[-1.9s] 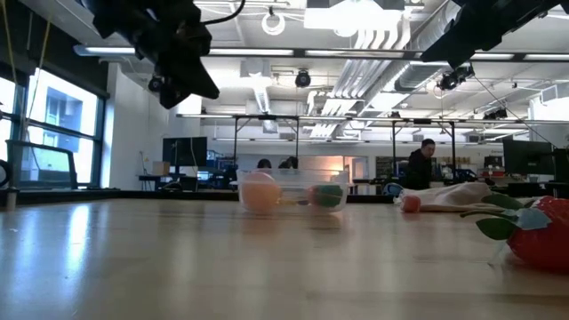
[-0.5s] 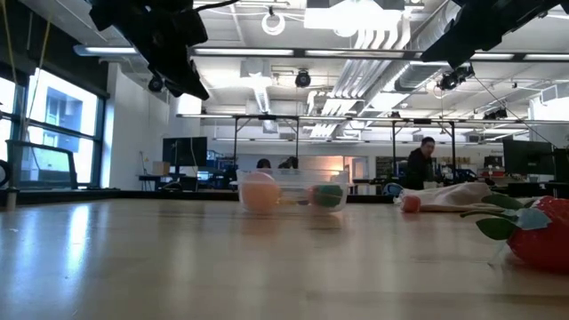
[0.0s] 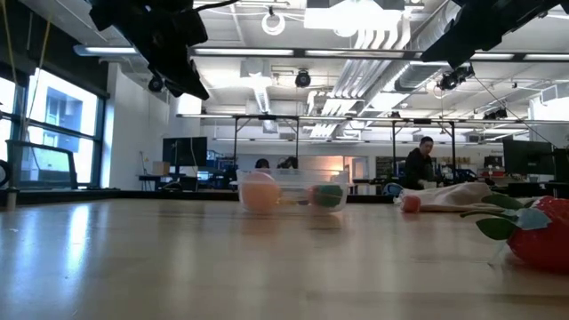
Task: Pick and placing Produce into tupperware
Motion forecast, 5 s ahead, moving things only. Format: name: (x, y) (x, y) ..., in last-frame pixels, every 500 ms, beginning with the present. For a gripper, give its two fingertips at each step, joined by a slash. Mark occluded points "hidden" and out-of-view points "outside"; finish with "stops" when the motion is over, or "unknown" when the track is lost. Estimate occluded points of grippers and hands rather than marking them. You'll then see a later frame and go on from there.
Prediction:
robot's right gripper: (423, 59)/(423, 59) (422, 57)/(422, 57) (413, 47)/(413, 47) (394, 43)/(394, 43) (391, 100)/(395, 103) (393, 147)/(400, 149) (411, 182)/(421, 186) (403, 185)/(412, 189) (405, 195)/(415, 198) (403, 206)/(413, 208) (404, 213)/(414, 213)

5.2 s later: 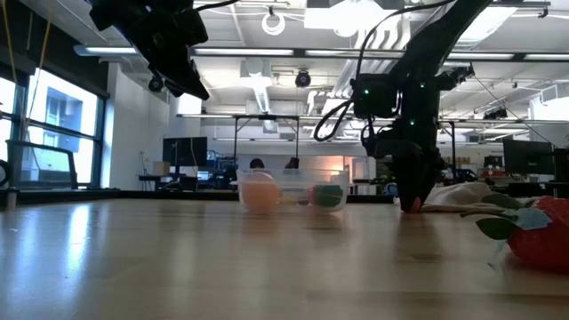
small red strawberry: (411, 204) (411, 204) (407, 201) (382, 182) (333, 133) (309, 147) (305, 168) (307, 183) (306, 193) (300, 194) (295, 195)
robot's right gripper: (404, 213)/(414, 214) (405, 213)/(413, 214) (405, 214)/(412, 214) (380, 196)/(387, 197) (333, 138)/(337, 142) (304, 152)/(307, 157) (298, 168)/(302, 171) (297, 173)/(301, 177) (298, 180)/(303, 184) stops

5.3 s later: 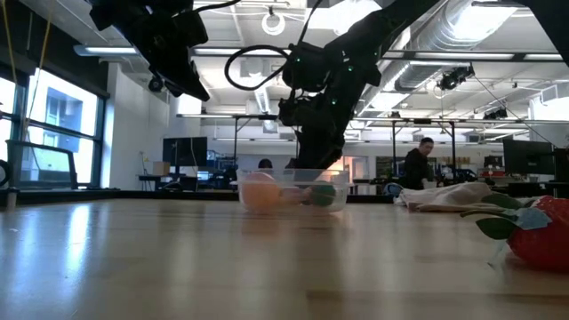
robot's right gripper: (297, 182)/(302, 186) (320, 109)/(324, 119) (398, 69)/(402, 80) (475, 69)/(493, 84) (504, 135)/(540, 152) (501, 191)/(542, 200) (497, 211)/(540, 217) (499, 233)/(543, 238) (503, 247)/(539, 250) (502, 248)/(531, 250) (500, 247)/(520, 249)

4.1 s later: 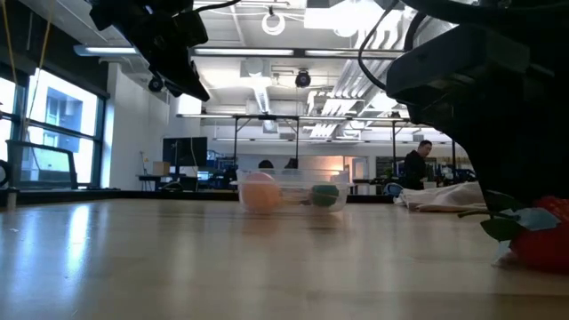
small dark red fruit: hidden hidden hidden hidden (453, 124) (355, 79) (307, 104) (315, 157) (317, 175) (317, 179) (314, 188)
robot's right gripper: (505, 248)/(538, 250) (502, 247)/(529, 249) (500, 247)/(518, 248) (496, 242)/(510, 244) (459, 156)/(470, 161) (327, 68)/(333, 76) (303, 104)/(308, 108) (310, 168)/(313, 171) (311, 184)/(315, 186) (310, 183)/(315, 186) (310, 172)/(315, 175)

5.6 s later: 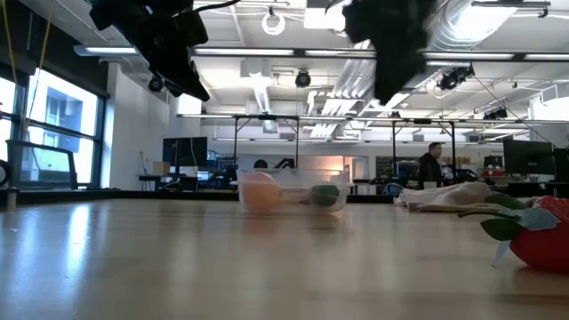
robot's right gripper: (379, 100)/(384, 106) (524, 63)/(535, 70) outside outside outside outside outside outside outside outside outside

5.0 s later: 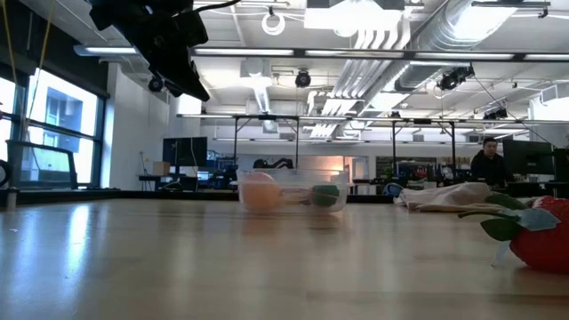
robot's right gripper: outside outside outside outside outside outside outside outside outside (431, 93)/(456, 95) (314, 114)/(331, 115)

